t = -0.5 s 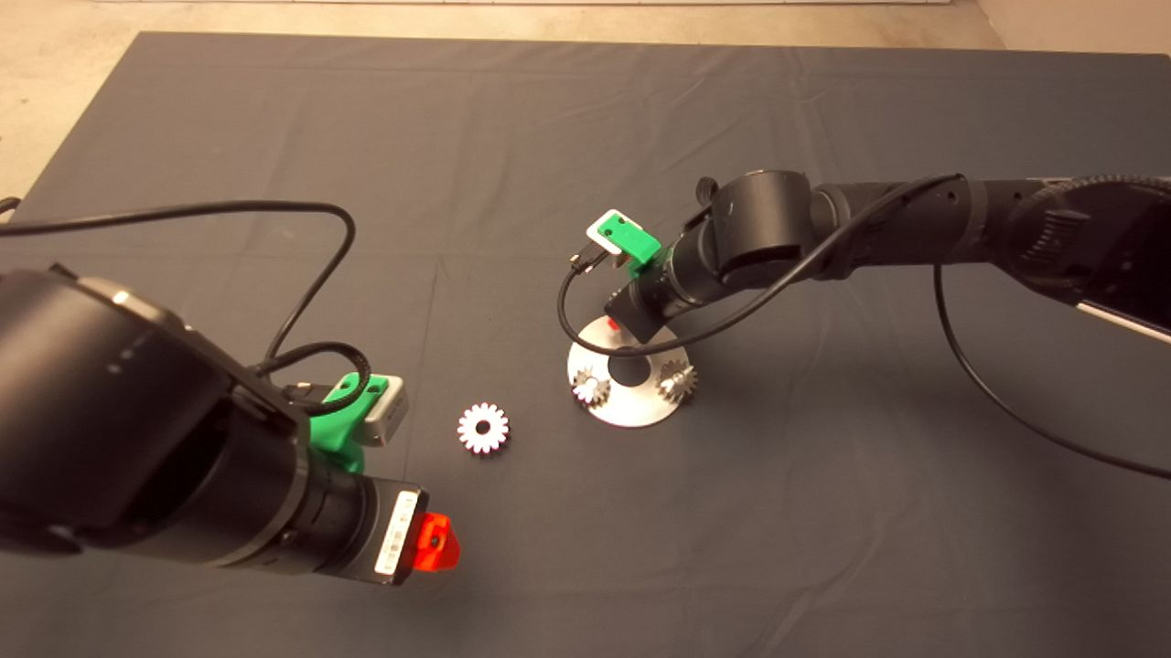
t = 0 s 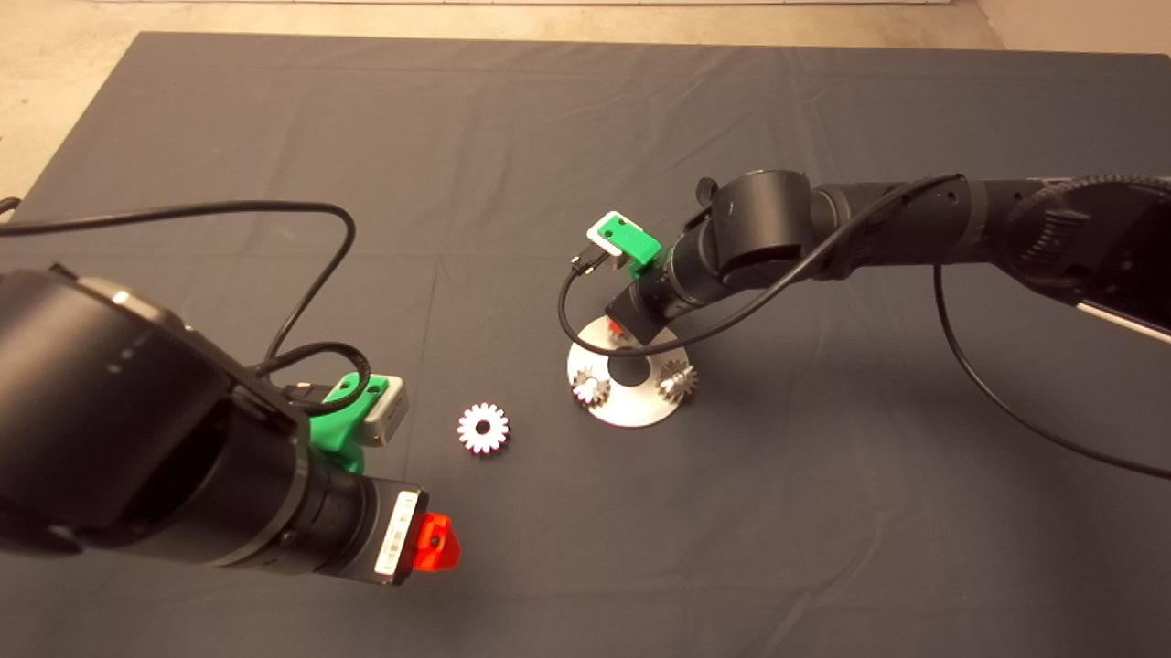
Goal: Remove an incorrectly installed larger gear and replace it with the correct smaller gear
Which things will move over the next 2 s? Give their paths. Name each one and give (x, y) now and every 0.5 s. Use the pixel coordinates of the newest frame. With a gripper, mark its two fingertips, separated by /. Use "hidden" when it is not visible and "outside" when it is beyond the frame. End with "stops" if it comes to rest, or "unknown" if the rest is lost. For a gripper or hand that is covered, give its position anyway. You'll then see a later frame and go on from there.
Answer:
robot's right gripper: (616, 324)/(639, 303) (620, 335)/(648, 306) (676, 328)/(710, 286) (804, 369)/(849, 328) (879, 491)/(936, 438)

